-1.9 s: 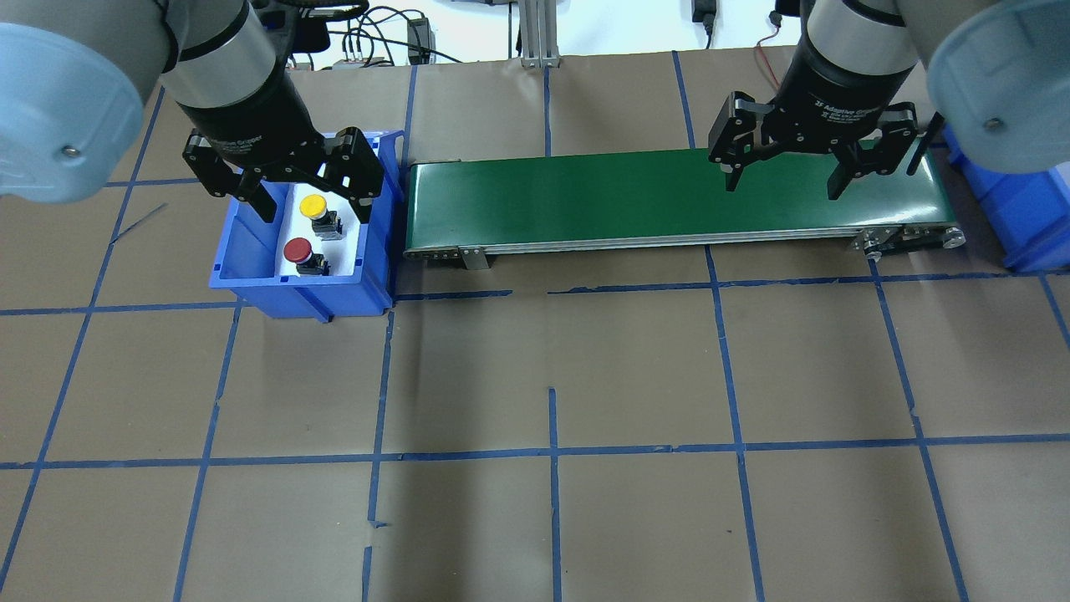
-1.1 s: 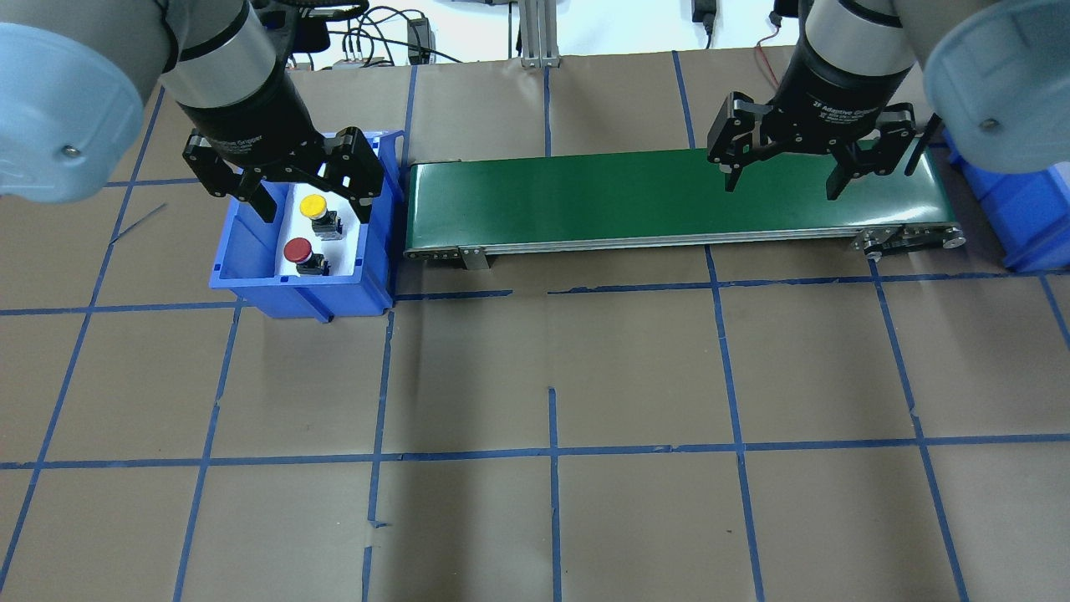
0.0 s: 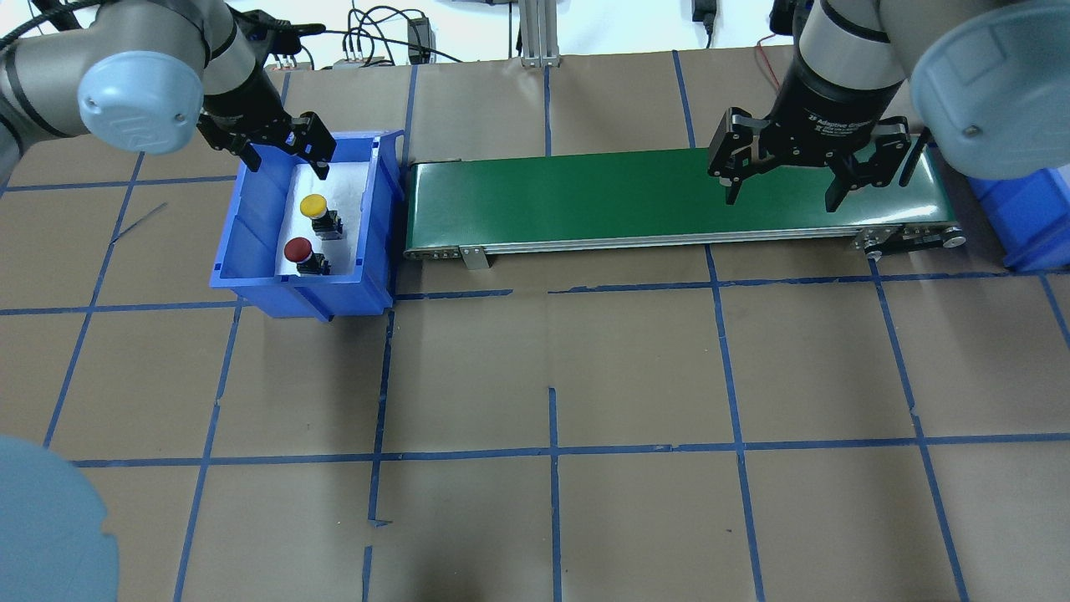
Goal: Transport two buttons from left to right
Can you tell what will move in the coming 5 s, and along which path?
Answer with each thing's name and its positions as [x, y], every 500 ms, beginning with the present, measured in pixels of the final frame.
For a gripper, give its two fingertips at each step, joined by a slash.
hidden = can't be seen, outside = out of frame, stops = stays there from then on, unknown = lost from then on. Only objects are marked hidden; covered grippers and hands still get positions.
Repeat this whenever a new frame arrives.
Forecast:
yellow push button: [319, 216] [319, 216] [319, 216] [320, 206] [323, 170] [343, 153] [396, 170] [429, 181] [439, 186] [449, 191] [459, 192]
robot's left gripper: [258, 166]/[320, 173] [275, 191]/[329, 196] [286, 206]/[335, 209] [299, 206]/[324, 207] [274, 161]/[302, 162] [335, 137]/[365, 135] [397, 162]/[425, 160] [409, 185]/[436, 183] [410, 179]/[453, 175] [340, 163]/[407, 163] [263, 218]/[328, 220]

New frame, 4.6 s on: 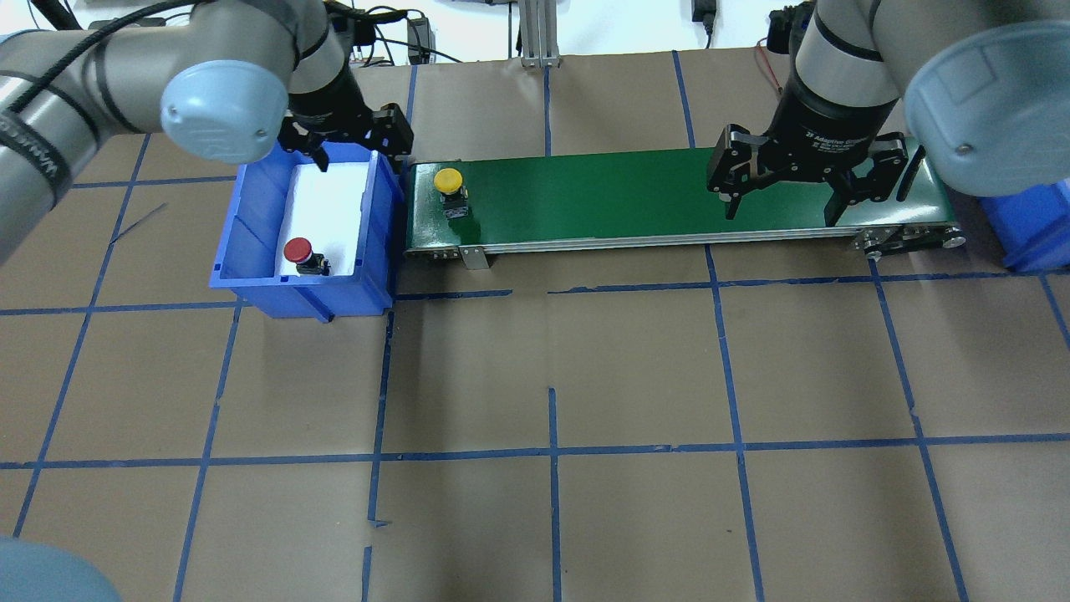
yellow push button: [451, 192] [462, 192] [472, 191] [482, 190] [492, 190] [501, 189] [510, 189] [519, 189] [529, 187] [538, 187] [548, 187]
red push button: [306, 258] [306, 258] [306, 258] [306, 258] [306, 258] [306, 258] [300, 251] [283, 223] [283, 183] [364, 154] [429, 149]
robot's left gripper: [307, 172]/[374, 173] [257, 231]/[321, 234] [260, 241]/[321, 243] [270, 245]/[329, 246] [280, 254]/[335, 255] [281, 253]/[331, 256] [291, 254]/[317, 256] [263, 218]/[288, 219] [264, 182]/[292, 182] [350, 153]/[376, 151] [417, 148]/[442, 145]

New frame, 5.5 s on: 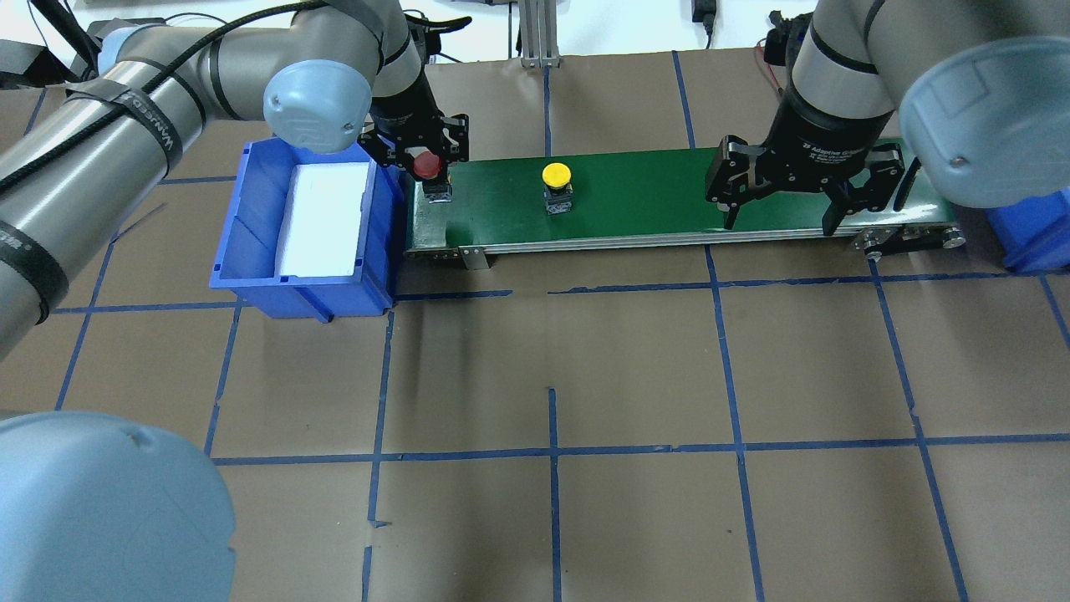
yellow push button: [557, 187] [566, 186] [576, 186] [586, 186] [595, 186] [604, 184] [613, 184] [622, 184] [632, 184] [641, 183] [651, 182]
red push button: [431, 176] [431, 192] [428, 195] [424, 196] [422, 196] [431, 196] [441, 195] [450, 194] [459, 194] [468, 193] [477, 192]
robot's left gripper: [418, 176]/[443, 174] [418, 193]/[442, 192] [406, 186]/[430, 186] [406, 194]/[430, 193] [407, 194]/[434, 193] [371, 162]/[433, 160] [267, 165]/[345, 164] [243, 223]/[329, 221] [272, 245]/[357, 248] [254, 223]/[345, 228] [173, 217]/[269, 226]

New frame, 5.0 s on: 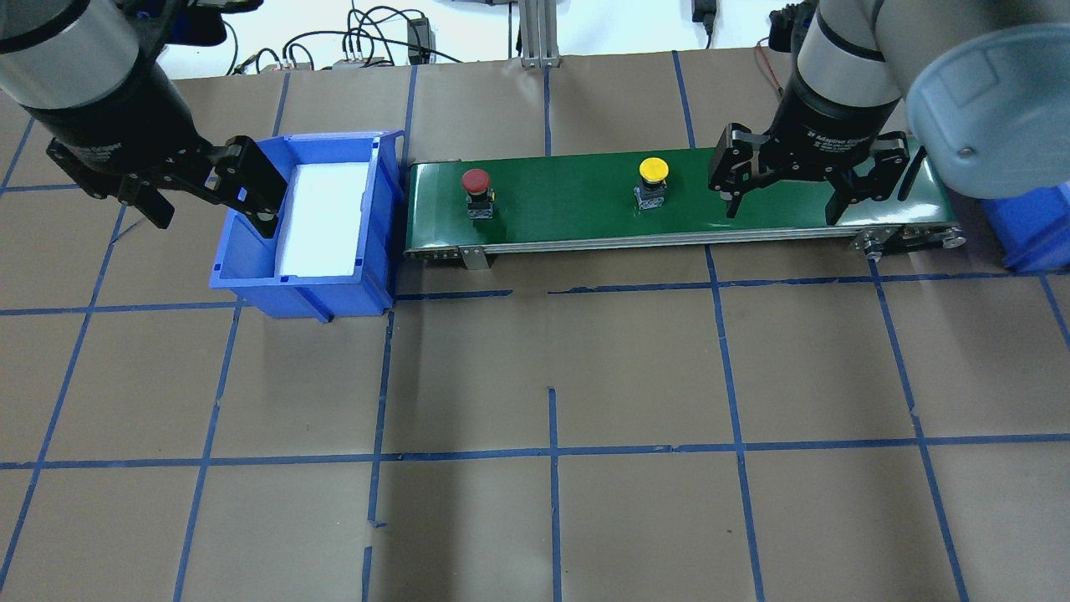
yellow push button: [652, 182] [661, 182] [670, 181] [679, 181] [688, 181] [696, 180] [706, 179] [714, 179] [725, 179] [733, 178] [742, 177]
red push button: [478, 192] [488, 192] [497, 192] [505, 191] [514, 191] [524, 191] [532, 190] [542, 189] [551, 189] [558, 189] [567, 188]
robot's left gripper: [173, 220]/[270, 228] [183, 233]/[277, 237] [184, 236]/[278, 239] [203, 239]/[295, 236] [237, 220]/[325, 215] [246, 222]/[333, 219] [253, 221]/[338, 219] stops
robot's right gripper: [734, 211]/[825, 218] [734, 211]/[826, 218] [734, 211]/[825, 218] [733, 212]/[824, 219] [732, 214]/[823, 221] [732, 213]/[823, 220] [732, 213]/[823, 220] [741, 214]/[832, 219] [826, 173]/[912, 173] [832, 148]/[904, 146] [807, 147]/[873, 144]

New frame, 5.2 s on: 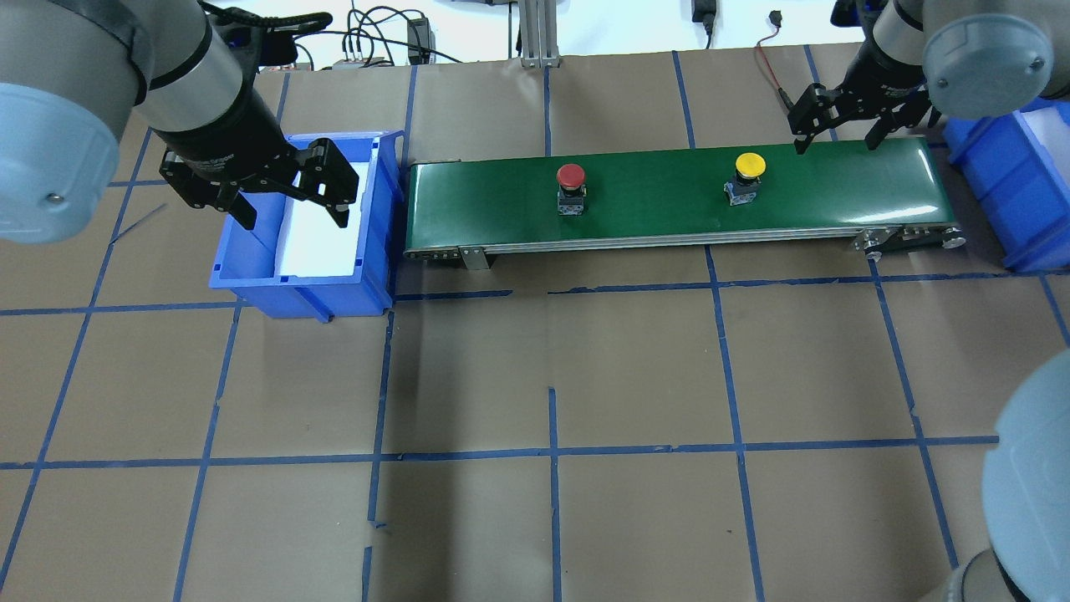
yellow push button: [746, 177] [753, 177] [762, 177] [770, 177] [780, 176] [789, 175] [844, 159] [963, 138] [1063, 150] hidden hidden
red push button: [570, 187] [579, 187] [587, 187] [595, 187] [604, 186] [614, 186] [623, 186] [632, 185] [637, 184] [648, 184] [658, 184]
robot's right gripper: [802, 147]/[868, 143] [793, 153]/[859, 148] [786, 155]/[851, 150] [768, 163]/[830, 156] [763, 172]/[824, 164] [770, 175]/[816, 169] [796, 165]/[821, 161] [953, 133]/[982, 128] outside outside outside

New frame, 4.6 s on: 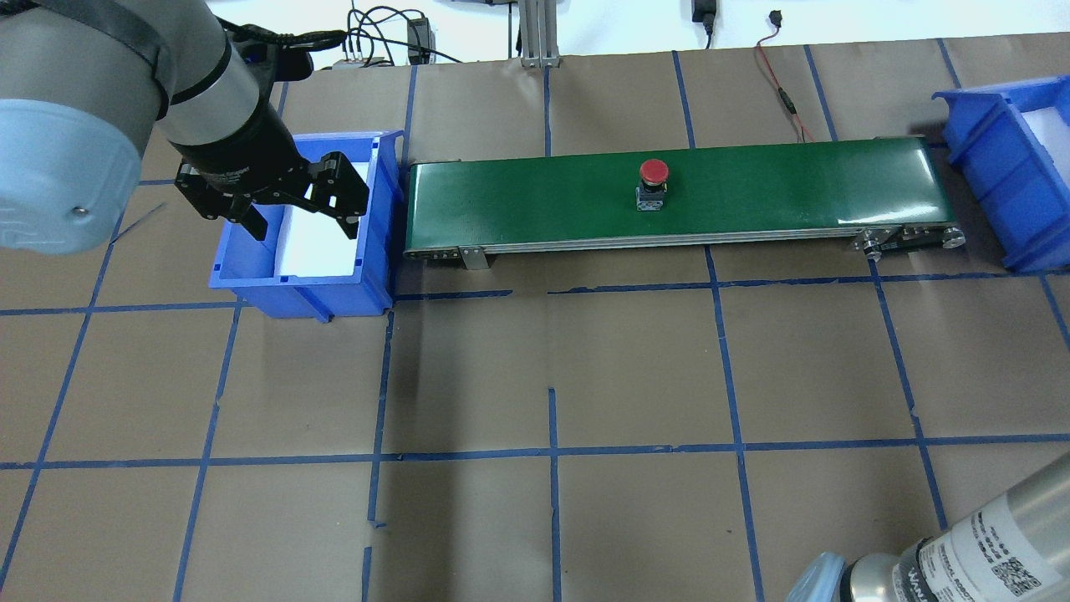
red push button: [652, 184] [661, 184] [670, 183] [675, 182] [689, 182] [696, 182] [705, 181] [716, 181] [725, 180] [734, 179] [743, 179]
robot's right gripper: outside outside outside outside outside [884, 158]/[959, 151] [804, 192]/[870, 191] [804, 204]/[869, 201] [801, 191]/[866, 188] [786, 167]/[851, 161] [783, 174]/[848, 169]

